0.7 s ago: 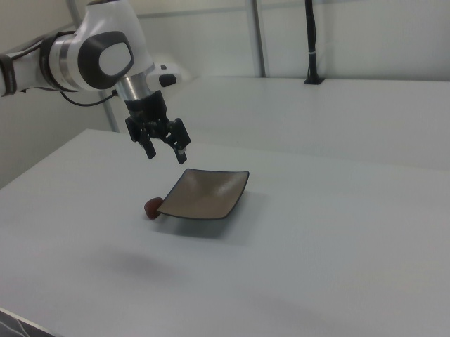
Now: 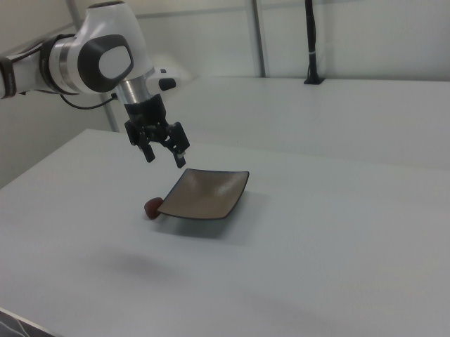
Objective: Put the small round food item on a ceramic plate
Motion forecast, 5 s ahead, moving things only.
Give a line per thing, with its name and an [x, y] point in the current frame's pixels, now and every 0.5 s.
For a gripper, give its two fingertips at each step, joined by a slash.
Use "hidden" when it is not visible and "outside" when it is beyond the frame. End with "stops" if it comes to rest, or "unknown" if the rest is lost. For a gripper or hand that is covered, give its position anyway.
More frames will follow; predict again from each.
gripper: [183, 166]/[154, 161] [176, 163]/[148, 157] [156, 157]/[130, 150] [146, 168]/[122, 160] [150, 187]/[127, 180] [157, 200]/[133, 195] [155, 202]/[131, 198] [157, 206]/[133, 201] [159, 210]/[135, 205] [157, 210]/[133, 207] [153, 210]/[129, 206]

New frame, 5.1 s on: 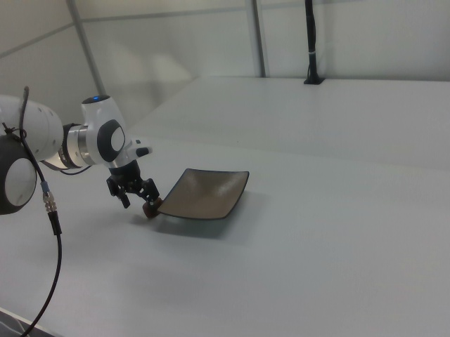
small round reddish-brown food item: [153, 207] [151, 206] [150, 205] [155, 198] [167, 186] [180, 173] [192, 175] [205, 195] [212, 205] stops
gripper: [153, 210]/[130, 207] [153, 210]/[137, 208] [149, 210]/[142, 209] [148, 207]/[144, 207] [151, 181]/[148, 180] [165, 172]/[163, 171] [201, 183]/[194, 182] [216, 181]/[196, 176] [203, 183]/[179, 182] [182, 178]/[151, 177] [179, 177]/[148, 172]

